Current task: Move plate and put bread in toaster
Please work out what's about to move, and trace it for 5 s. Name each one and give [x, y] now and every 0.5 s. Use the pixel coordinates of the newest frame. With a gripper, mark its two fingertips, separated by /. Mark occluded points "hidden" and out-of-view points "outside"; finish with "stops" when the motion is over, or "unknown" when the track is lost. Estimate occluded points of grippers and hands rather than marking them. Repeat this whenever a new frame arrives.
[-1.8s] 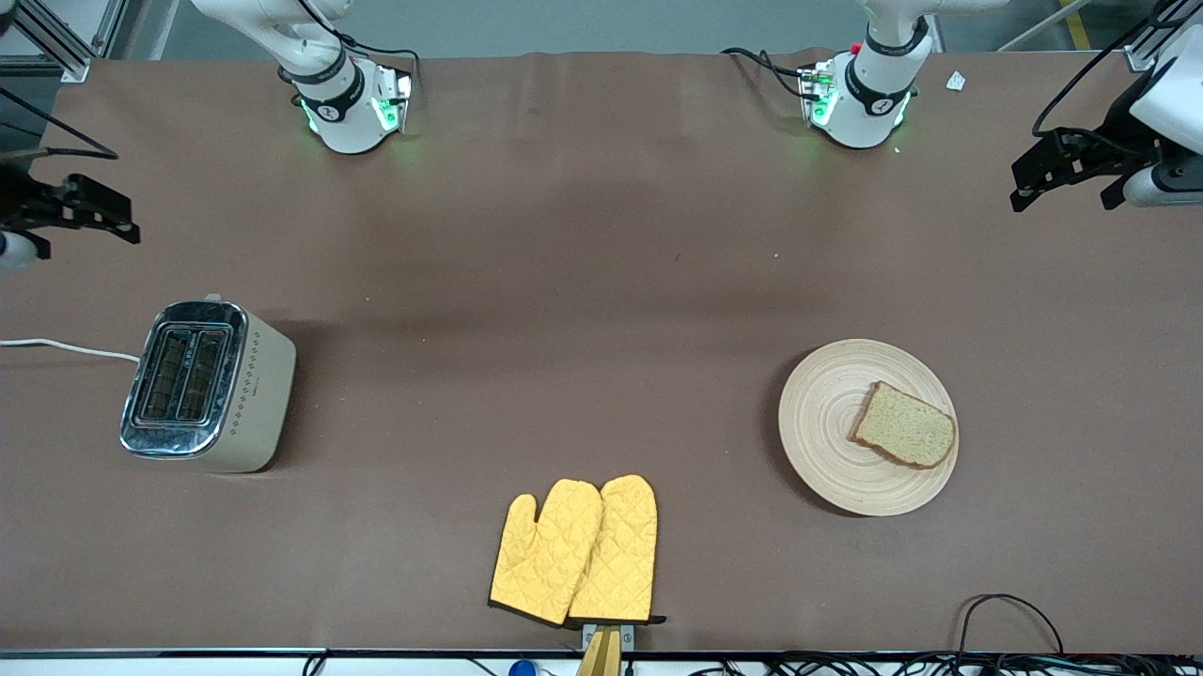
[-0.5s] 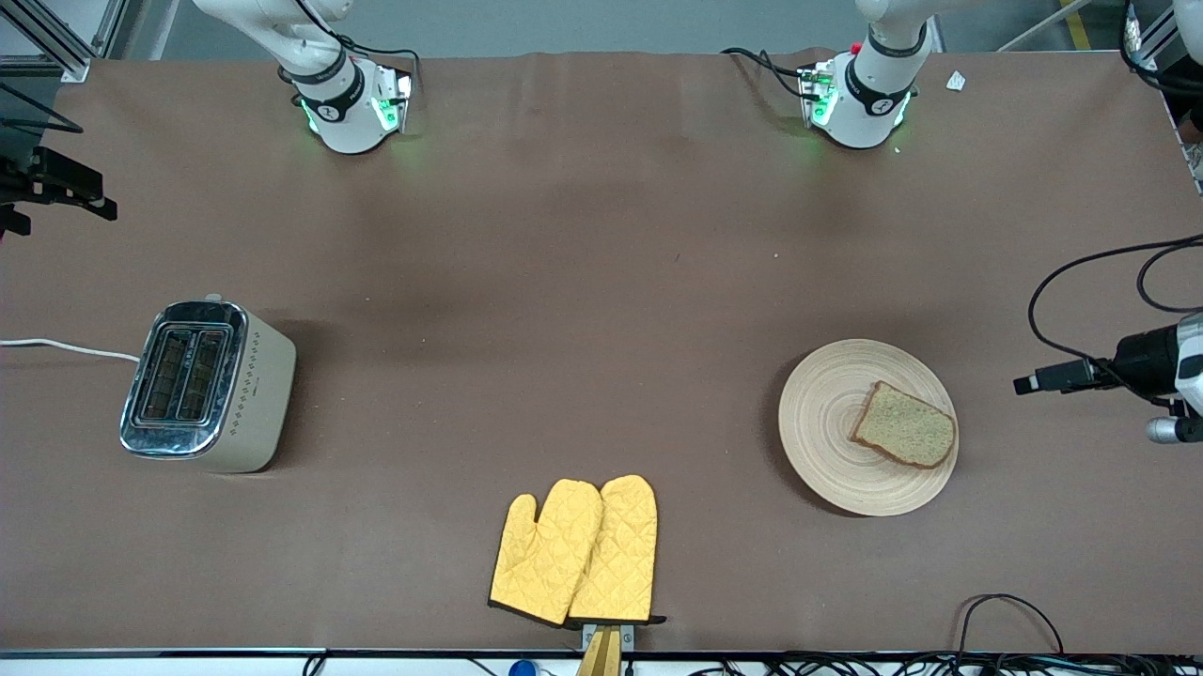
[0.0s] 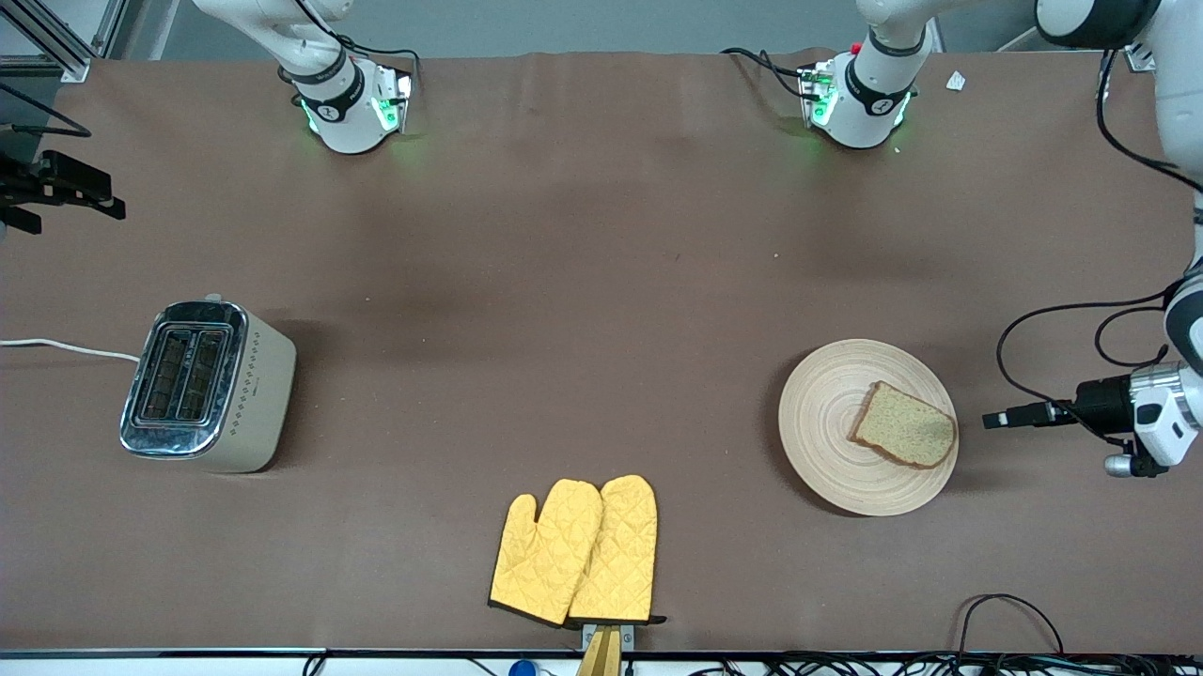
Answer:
round wooden plate: [868, 426] [868, 426] [868, 426] [869, 428] [860, 429] [833, 425] [806, 422] [725, 412] [623, 401] [529, 389] [539, 373]
slice of bread: [902, 426] [902, 426] [902, 426] [902, 426] [893, 425] [867, 421] [842, 418] [760, 408] [658, 396] [563, 384] [571, 369]
robot's left gripper: [985, 424]/[1006, 423] [962, 446]/[971, 447] [962, 454]/[969, 455] [952, 455]/[958, 456] [949, 452]/[950, 452] [933, 447]/[934, 448] [899, 443]/[900, 444] [844, 432]/[845, 434] [708, 428]/[710, 430] [611, 401]/[614, 403] [617, 383]/[619, 385]
robot's right gripper: [45, 226]/[123, 213] [55, 235]/[131, 221] [61, 236]/[135, 221] [61, 236]/[135, 221] [62, 236]/[137, 221] [72, 231]/[145, 214] [106, 245]/[177, 223] [251, 291]/[314, 277] [334, 316]/[392, 311] [365, 351]/[420, 350] [392, 372]/[444, 372]

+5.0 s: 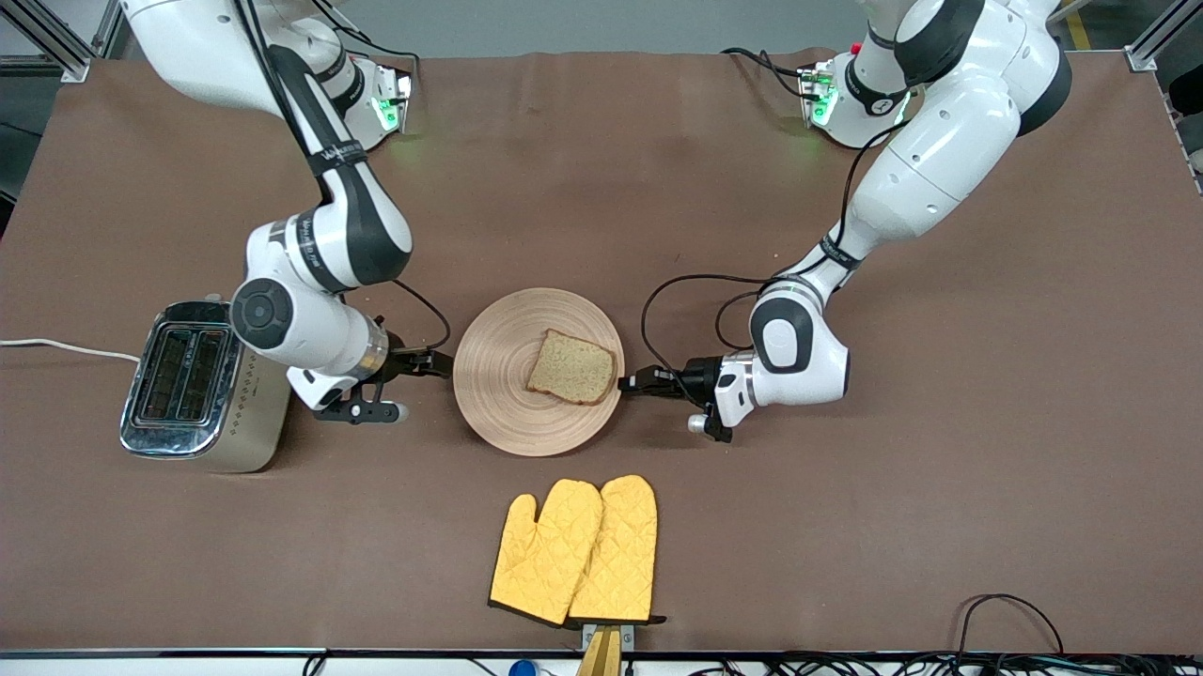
robot's left gripper: [616, 383]/[619, 385] [661, 424]/[676, 422] [777, 463]/[796, 443] [834, 404]/[880, 384] [935, 325]/[1005, 309] [1018, 218]/[1104, 210] [1008, 180]/[1093, 172] [1001, 182]/[1084, 176] [993, 203]/[1072, 198] stops
robot's right gripper: [394, 372]/[445, 372] [433, 366]/[484, 368] [504, 359]/[552, 366] [518, 364]/[565, 374] [519, 367]/[564, 376] [519, 367]/[562, 376] [521, 366]/[559, 375] [523, 367]/[557, 375] [534, 371]/[549, 374] [538, 371]/[542, 372] [529, 367]/[531, 368]

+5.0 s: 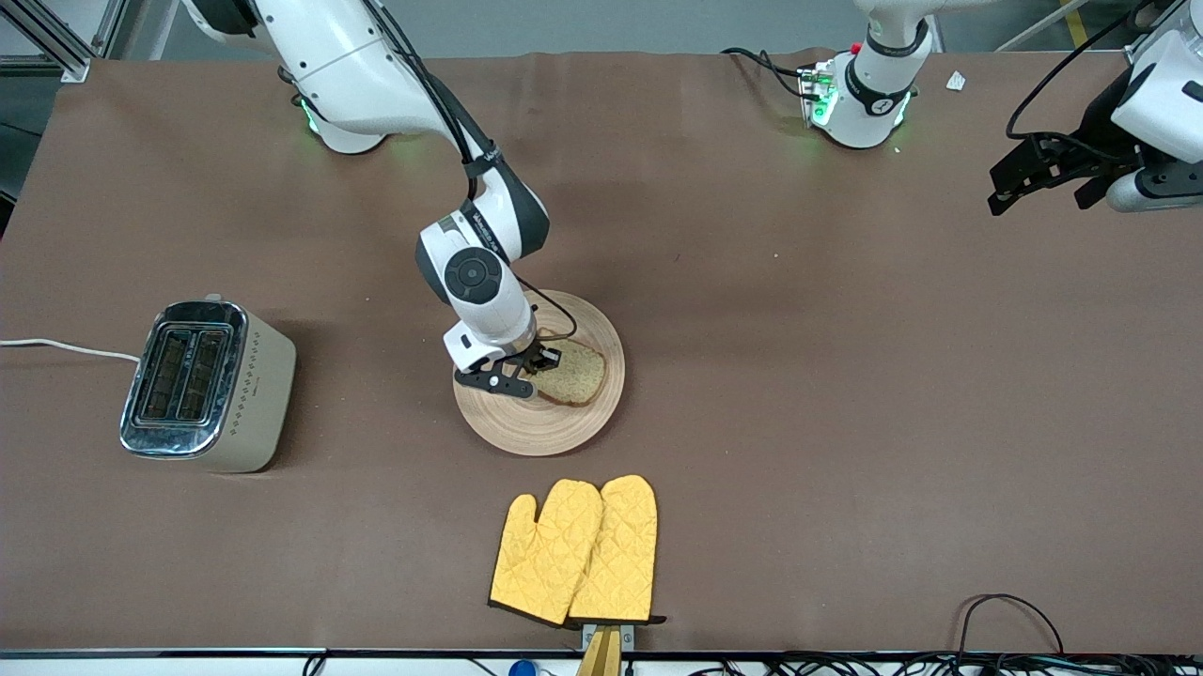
slice of bread: [564, 372] [523, 366] [483, 359] [413, 342] [306, 354] [209, 371] [179, 383] [175, 391] [179, 389] [182, 387] hidden
robot's left gripper: [995, 208]/[1074, 203] [997, 207]/[1077, 202] [999, 207]/[1078, 202] [1001, 207]/[1080, 202] [1002, 207]/[1081, 202] [1017, 209]/[1096, 202] stops
robot's right gripper: [532, 368]/[534, 369] [505, 357]/[507, 357] [468, 348]/[470, 349] [390, 333]/[393, 334] [261, 336]/[265, 337] [163, 348]/[166, 348] [127, 366]/[132, 366] [117, 378]/[121, 378] [120, 375]/[124, 375] [125, 372]/[129, 372] [139, 374]/[173, 374]

